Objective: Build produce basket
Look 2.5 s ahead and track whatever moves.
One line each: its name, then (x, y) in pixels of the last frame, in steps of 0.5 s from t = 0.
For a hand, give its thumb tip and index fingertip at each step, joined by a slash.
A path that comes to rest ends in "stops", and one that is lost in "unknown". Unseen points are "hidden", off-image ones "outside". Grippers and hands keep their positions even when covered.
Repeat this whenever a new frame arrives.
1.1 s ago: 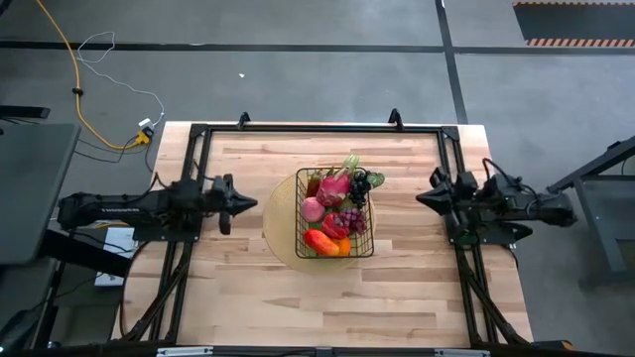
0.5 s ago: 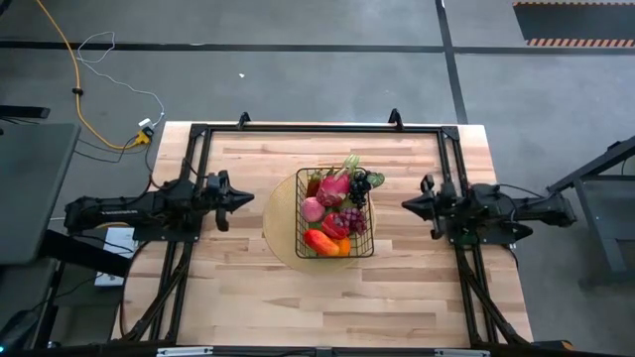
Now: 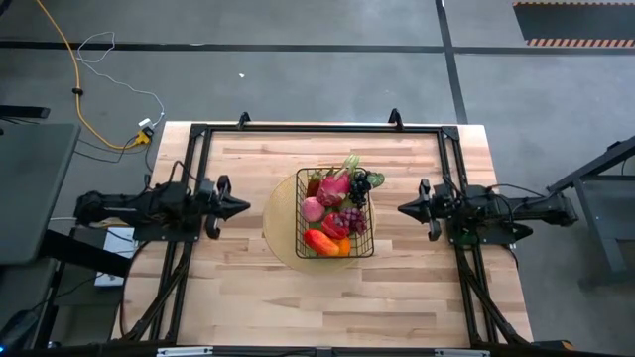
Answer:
human hand: outside outside (0, 312)/(13, 301) (0, 317)/(12, 310) (0, 319)/(17, 315) (0, 320)/(17, 316)

